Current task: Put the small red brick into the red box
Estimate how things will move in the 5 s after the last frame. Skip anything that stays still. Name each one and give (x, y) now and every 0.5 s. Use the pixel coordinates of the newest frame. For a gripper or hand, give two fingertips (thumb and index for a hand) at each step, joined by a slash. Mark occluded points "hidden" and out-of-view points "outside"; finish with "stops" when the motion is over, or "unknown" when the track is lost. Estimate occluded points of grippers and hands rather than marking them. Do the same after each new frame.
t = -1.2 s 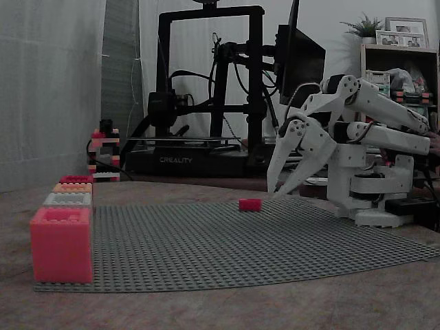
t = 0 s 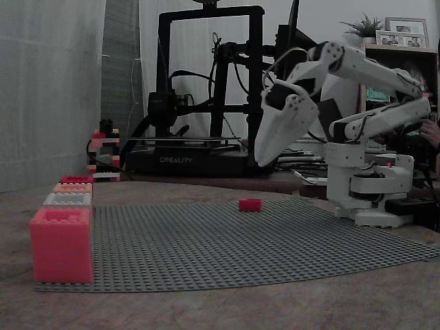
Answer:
small red brick: (250, 205) (250, 205) (250, 205) (250, 205) (250, 205) (250, 205) (243, 202) (201, 178) (130, 143) (98, 156) (81, 160)
human hand on the right: (420, 131)/(420, 120) (412, 124)/(413, 116) (408, 119)/(408, 111) (406, 116)/(405, 109) (405, 115)/(405, 108) (405, 115)/(404, 108) (405, 114)/(404, 107) (402, 113)/(403, 106) (396, 110)/(396, 104) (388, 110)/(388, 105) (384, 112)/(384, 107)
human hand on the left: outside (383, 133)/(377, 137) (386, 134)/(380, 140) (386, 136)/(381, 143) (385, 137)/(380, 145) (384, 139)/(378, 147) (379, 137)/(374, 144) (368, 131)/(363, 137) (359, 127)/(354, 133) outside outside
gripper: (258, 163)/(258, 163) (251, 166)/(251, 166) (258, 174)/(257, 174) (259, 188)/(253, 190) (256, 195)/(249, 198) (255, 204)/(249, 207) (248, 206)/(247, 207) (191, 163)/(188, 162) (129, 148)/(126, 145) (93, 169)/(91, 165) (77, 164)/(75, 160)

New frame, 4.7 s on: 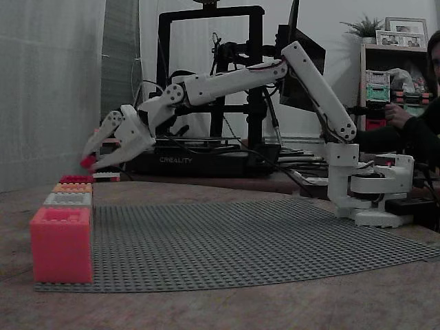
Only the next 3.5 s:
small red brick: (88, 162) (76, 159) hidden hidden hidden hidden hidden hidden
human hand on the right: (386, 111)/(386, 105) (382, 113)/(382, 108) (393, 112)/(395, 106) (404, 112)/(408, 104) (415, 118)/(420, 110) (424, 133)/(429, 125) (430, 141)/(431, 134) (430, 142)/(430, 135)
human hand on the left: outside outside outside outside (374, 134)/(371, 141) (379, 143)/(377, 149) outside outside
gripper: (86, 168)/(84, 164) (75, 165)/(73, 161) (75, 166)/(70, 159) (94, 140)/(94, 140) (203, 177)/(202, 177) (272, 205)/(272, 205) (273, 197)/(273, 197) (273, 196)/(273, 196)

